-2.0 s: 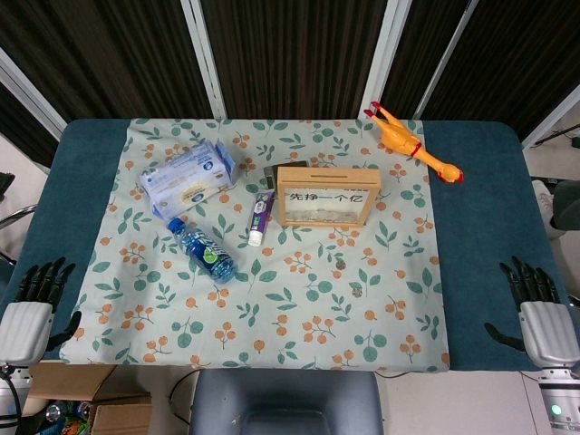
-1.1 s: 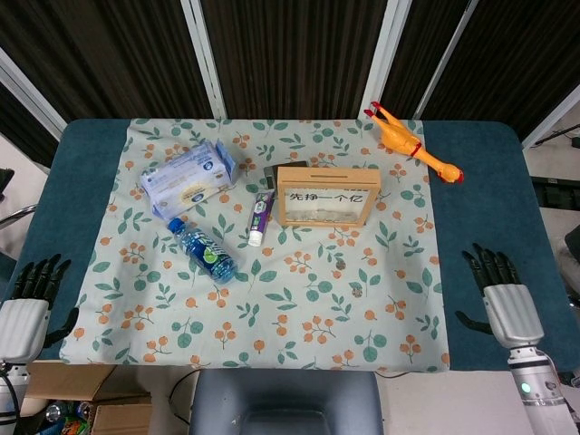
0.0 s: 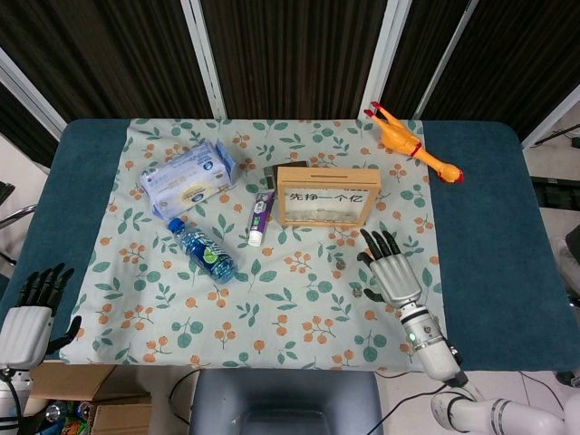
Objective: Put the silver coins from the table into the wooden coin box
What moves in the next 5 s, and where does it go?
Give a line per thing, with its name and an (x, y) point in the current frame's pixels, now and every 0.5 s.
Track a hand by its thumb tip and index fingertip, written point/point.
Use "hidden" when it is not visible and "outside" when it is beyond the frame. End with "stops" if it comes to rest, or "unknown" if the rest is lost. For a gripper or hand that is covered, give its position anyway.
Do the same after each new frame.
silver coin: (341, 265) (341, 265) (341, 265) (341, 265) (341, 265) (342, 266) (346, 271) (347, 273) (347, 271) (337, 266) (326, 220)
left robot hand: (78, 317)/(72, 269) (78, 316)/(72, 269) (75, 316)/(71, 269) (70, 314)/(63, 267) (66, 315)/(59, 267) (65, 315)/(58, 267) (67, 315)/(60, 268) (69, 315)/(62, 268) (70, 316)/(64, 268) (70, 315)/(63, 267) (65, 314)/(57, 267)
right robot hand: (365, 290)/(358, 258) (356, 284)/(353, 262) (351, 282)/(347, 261) (349, 279)/(344, 261) (346, 277)/(341, 262) (346, 276)/(341, 264) (347, 276)/(345, 267) (348, 276)/(346, 267) (347, 273)/(346, 267) (337, 267)/(336, 263) (326, 222)/(325, 217)

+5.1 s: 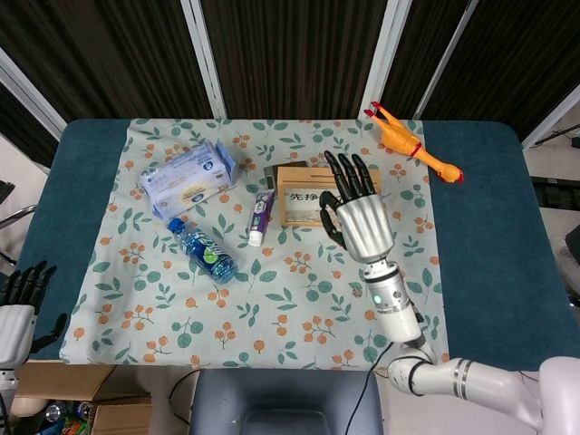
silver coin: (324, 209) (330, 177) (333, 174) (334, 174) hidden hidden hidden hidden hidden hidden hidden
right robot hand: (324, 211)/(323, 207) (330, 179)/(330, 174) (333, 175)/(334, 170) (334, 175)/(335, 171) (336, 181)/(334, 159) (347, 209)/(339, 162) (375, 298)/(357, 245) (379, 317)/(363, 267) (377, 314)/(365, 275) (372, 309)/(366, 285) (367, 305)/(362, 287)

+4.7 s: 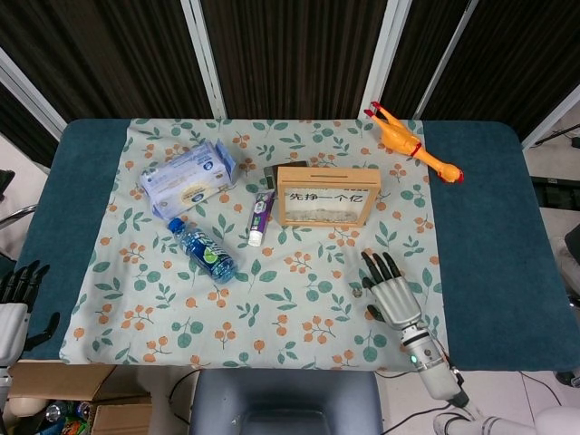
silver coin: (357, 292) (357, 292) (357, 292) (357, 293) (358, 295) (359, 297) (360, 296) (360, 293) (363, 246) (358, 196) (346, 173)
right robot hand: (369, 306)/(364, 286) (365, 304)/(360, 288) (363, 302)/(356, 289) (361, 301)/(356, 289) (360, 299)/(356, 290) (361, 301)/(358, 292) (360, 299)/(358, 292) (360, 295)/(359, 290) (363, 248)/(363, 243) (358, 198)/(358, 194) (345, 175)/(346, 171)

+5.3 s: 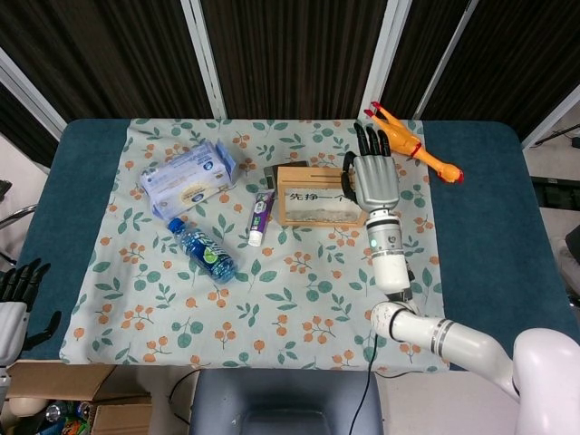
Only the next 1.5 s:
right robot hand: (344, 174)/(345, 169) (341, 177)/(342, 172) (363, 182)/(365, 135) (472, 271)/(478, 220)

